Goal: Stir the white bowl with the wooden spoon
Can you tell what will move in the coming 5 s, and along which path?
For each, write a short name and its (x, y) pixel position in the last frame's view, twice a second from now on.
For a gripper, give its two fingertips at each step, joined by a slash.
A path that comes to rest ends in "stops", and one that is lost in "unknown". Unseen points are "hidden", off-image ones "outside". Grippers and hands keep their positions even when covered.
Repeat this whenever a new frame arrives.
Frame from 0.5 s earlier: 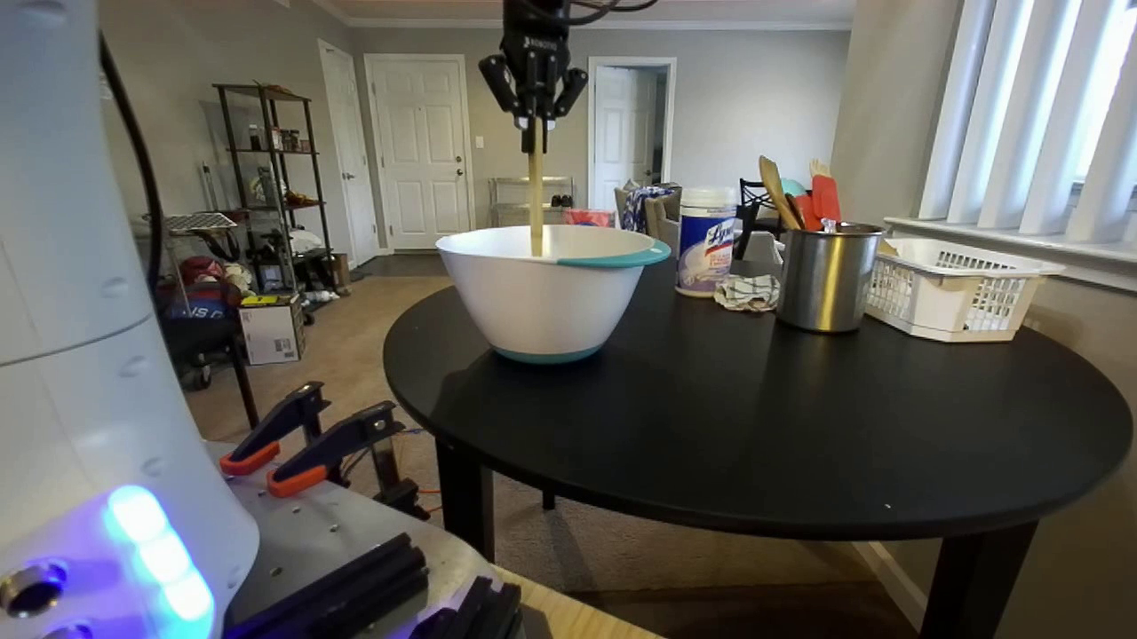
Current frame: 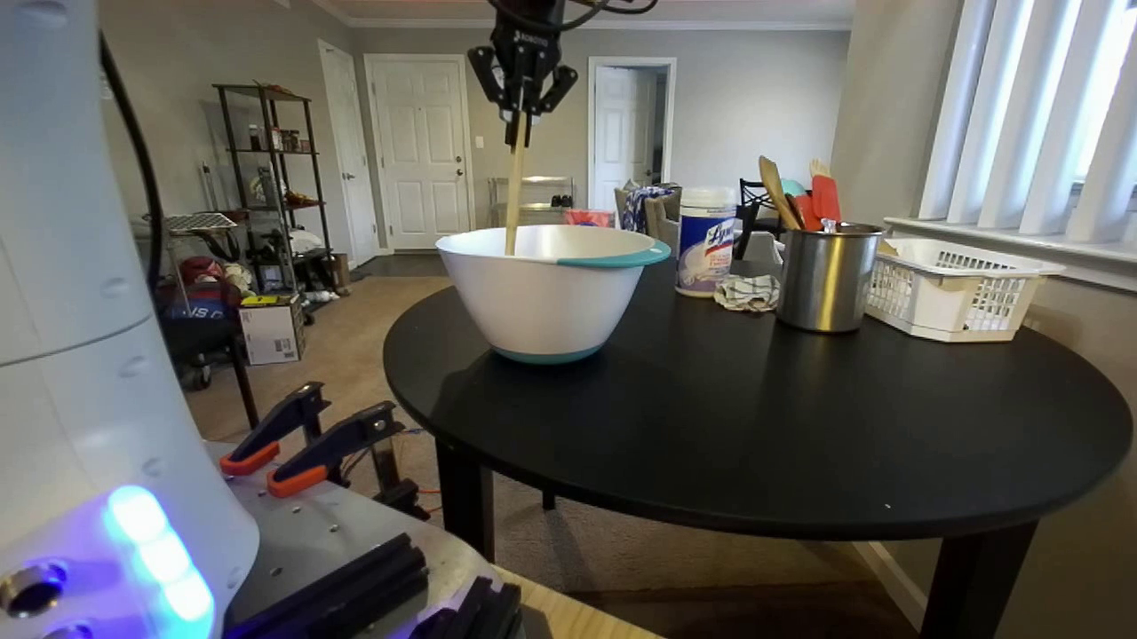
wooden spoon: (512, 225) (520, 225) (535, 226) (581, 227) (584, 226) (540, 229) (513, 227) (541, 228) (569, 229) (573, 229) (524, 225)
gripper: (521, 147)/(512, 146) (516, 137)/(507, 136) (535, 141)/(527, 140) (580, 141)/(572, 143) (579, 146)/(571, 147) (539, 153)/(531, 152) (518, 151)/(510, 150) (535, 158)/(528, 157) (583, 157)/(576, 158) (567, 157)/(560, 158) (521, 147)/(514, 147)

